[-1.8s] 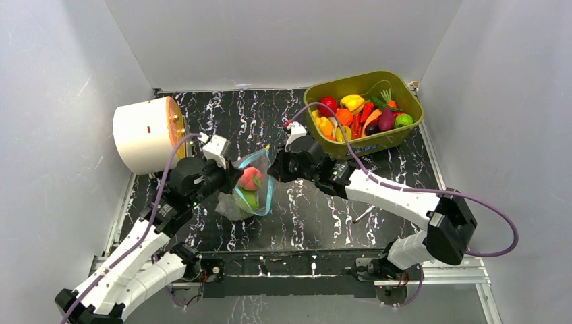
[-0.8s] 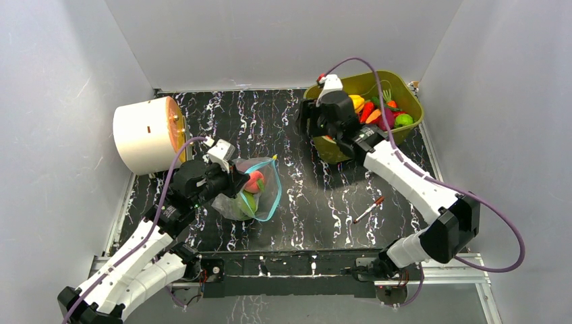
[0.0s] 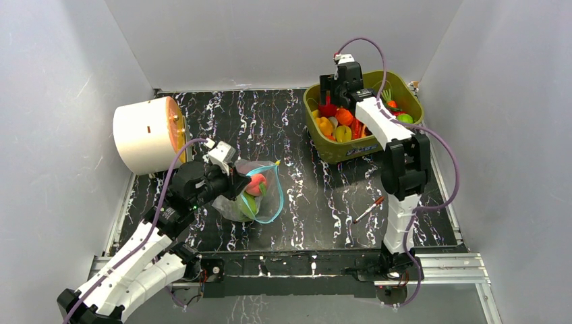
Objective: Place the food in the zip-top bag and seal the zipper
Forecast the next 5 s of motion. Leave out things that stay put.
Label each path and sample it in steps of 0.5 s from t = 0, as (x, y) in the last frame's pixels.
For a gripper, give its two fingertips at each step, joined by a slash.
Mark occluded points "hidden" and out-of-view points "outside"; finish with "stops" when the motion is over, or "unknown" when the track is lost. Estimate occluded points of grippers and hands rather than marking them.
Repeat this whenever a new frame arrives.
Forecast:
red apple: (328, 108) (328, 108) (328, 109) (331, 109) (338, 111) (326, 126) (307, 152) (291, 176) (279, 185) (269, 187) (263, 188)
robot's right gripper: (322, 98)/(342, 97) (317, 102)/(335, 100) (320, 102)/(333, 101) (325, 101)/(339, 100) (333, 104)/(348, 104) (320, 119)/(335, 118) (297, 154)/(309, 151) (285, 178)/(294, 175) (270, 181)/(277, 178) (260, 186)/(270, 184) (255, 181)/(267, 180)

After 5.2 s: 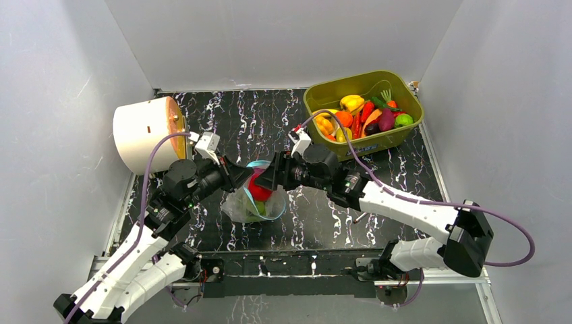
red apple: (261, 188) (261, 191) (261, 194) (261, 197) (262, 197) (256, 204) (256, 207) (257, 209) stops
robot's left gripper: (253, 170)/(253, 170) (251, 170)/(251, 170) (250, 171)/(250, 171) (249, 171)/(249, 171) (247, 171)/(247, 171) (246, 174)/(246, 174) (246, 177)/(246, 177) (247, 180)/(247, 180) stops
robot's right gripper: (255, 181)/(267, 180) (253, 179)/(267, 177) (265, 176)/(276, 174) (278, 179)/(284, 178) (282, 174)/(282, 174) (274, 170)/(274, 170) (273, 161)/(283, 158) (324, 111)/(340, 110) (365, 107)/(385, 105) (373, 115)/(394, 112) (379, 118)/(390, 117)

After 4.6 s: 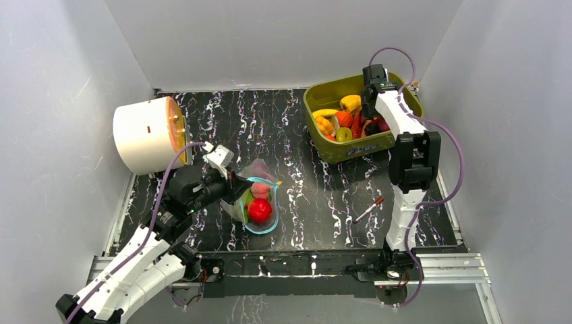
red apple: (260, 210) (259, 211) (258, 210) (255, 209) (263, 203) (259, 199) (265, 198) (267, 199) stops
purple sweet potato: (386, 120) (385, 120) (379, 116) (365, 119) (325, 150) (297, 178) (279, 192) (271, 194) (270, 197) stops
pink peach: (261, 191) (260, 191) (259, 191) (258, 189) (262, 184) (260, 180) (263, 179) (265, 180) hidden hidden hidden
robot's left gripper: (251, 183)/(251, 183) (249, 181)/(249, 181) (248, 180)/(248, 180) (246, 178)/(246, 178) (250, 167)/(250, 167) stops
robot's right gripper: (376, 118)/(392, 116) (379, 119)/(389, 118) (372, 105)/(382, 104) (351, 109)/(362, 109) (308, 147)/(317, 146) (280, 177)/(287, 174) (263, 188)/(271, 185) (257, 190)/(265, 188) (251, 189)/(265, 186) (257, 189)/(271, 184) (263, 193)/(275, 186)

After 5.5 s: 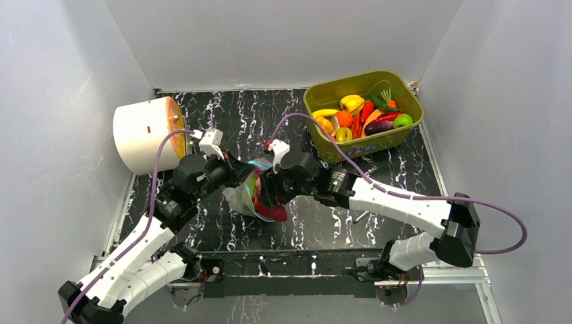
purple sweet potato: (272, 202) (271, 197) (270, 186) (269, 182) (269, 181) (265, 183) (264, 185) (262, 186) stops
robot's right gripper: (259, 200)/(269, 193) (262, 188)/(266, 184) (262, 172)/(266, 168) (265, 176)/(269, 171) (260, 184)/(266, 174) (259, 189)/(264, 181) (253, 190)/(262, 176) (259, 178)/(266, 173) (251, 184)/(253, 183) (252, 187)/(257, 185) (267, 177)/(280, 174)

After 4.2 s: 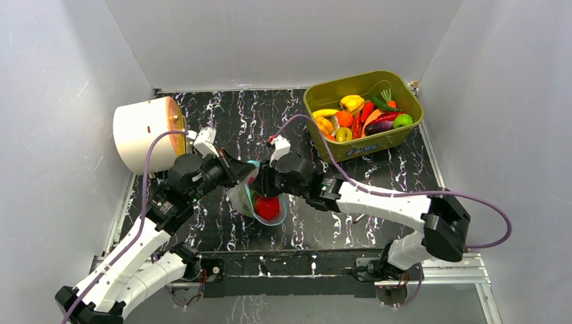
clear zip-top bag with blue zipper: (257, 194) (256, 194) (255, 192) (255, 189) (254, 186) (263, 185) (265, 183) (272, 183) (281, 189) (290, 197) (284, 216)
red apple: (267, 208) (267, 209) (265, 206) (262, 202) (260, 198) (268, 196) (270, 194) (276, 197) (290, 201) (303, 207) (304, 224)
purple sweet potato: (260, 186) (260, 188) (258, 186) (255, 183) (253, 180) (257, 182) (259, 180) (262, 188) (275, 192) (286, 198) (285, 226)
pink peach: hidden hidden hidden hidden (256, 175) (265, 176) (265, 174) (268, 175) (275, 180) (281, 187) (269, 211)
robot's left gripper: (254, 166)/(254, 166) (253, 165)/(253, 165) (253, 165)/(253, 165) (252, 165)/(252, 165) (248, 168)/(248, 168) (248, 168)/(248, 168) (250, 170)/(250, 170) (259, 168)/(260, 168) (254, 174)/(260, 188) (248, 179)/(253, 202) (248, 184)/(253, 205)
robot's right gripper: (251, 186)/(253, 185) (254, 184)/(259, 182) (268, 178)/(281, 175) (275, 186)/(275, 186) (267, 171)/(267, 171) (275, 163)/(275, 163) (278, 161)/(280, 161) (275, 160)/(275, 160) (272, 169)/(272, 169) (274, 174)/(274, 174) (274, 183)/(274, 183)

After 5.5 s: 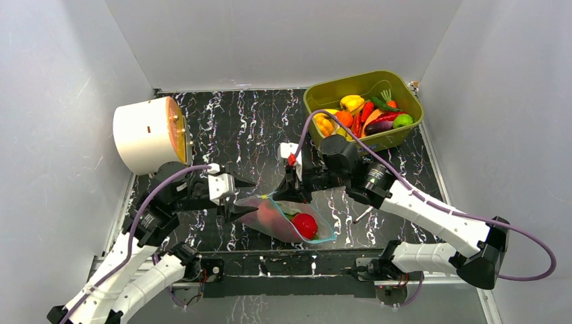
clear zip-top bag with blue zipper: (284, 220) (283, 219) (282, 218) (281, 218) (281, 218) (280, 219) (280, 219) (270, 218) (256, 215) (255, 212) (253, 208)
red apple: (304, 226) (304, 224) (304, 222) (303, 221) (304, 219) (303, 221) (302, 223) (295, 217) (284, 210) stops
purple sweet potato: (284, 228) (284, 228) (284, 226) (283, 226) (283, 225) (283, 226) (282, 227) (276, 224) (267, 220) (266, 219) (262, 217)
pink peach: (268, 215) (267, 214) (267, 212) (266, 213) (266, 213) (266, 213) (266, 214) (258, 215) (247, 214) (246, 212) (243, 209)
robot's left gripper: (256, 188)/(258, 207) (261, 195)/(261, 199) (261, 198)/(261, 198) (261, 197)/(261, 197) (261, 196)/(261, 196) (261, 193)/(262, 198) (263, 197)/(263, 197) (260, 194)/(260, 194) (257, 191)/(257, 191) (250, 185)/(250, 185) (239, 178)/(239, 178)
robot's right gripper: (272, 198)/(272, 198) (270, 199)/(270, 199) (270, 198)/(270, 190) (267, 196)/(268, 181) (261, 192)/(261, 190) (260, 192)/(260, 192) (260, 193)/(260, 193) (263, 192)/(263, 192) (267, 191)/(267, 191) (272, 191)/(272, 190) (280, 192)/(280, 192)

